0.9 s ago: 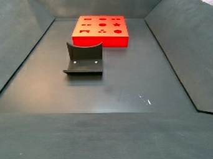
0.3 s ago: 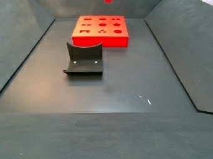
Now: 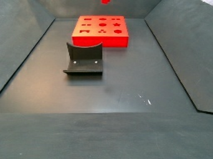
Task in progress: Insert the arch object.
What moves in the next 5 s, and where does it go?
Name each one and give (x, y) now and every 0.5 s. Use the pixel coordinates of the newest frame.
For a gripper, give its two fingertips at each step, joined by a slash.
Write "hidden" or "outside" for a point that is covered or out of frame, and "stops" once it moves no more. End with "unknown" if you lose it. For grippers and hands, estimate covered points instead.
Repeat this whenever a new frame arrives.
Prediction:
red arch peg: (105, 1) (103, 3) (99, 4) (92, 4) (84, 4) (82, 6) (82, 8) (82, 11) (83, 15) (83, 18) (83, 21)
robot gripper: outside outside outside outside outside outside outside outside (81, 2)/(82, 1) (81, 7)/(82, 5) (81, 12)/(82, 10)

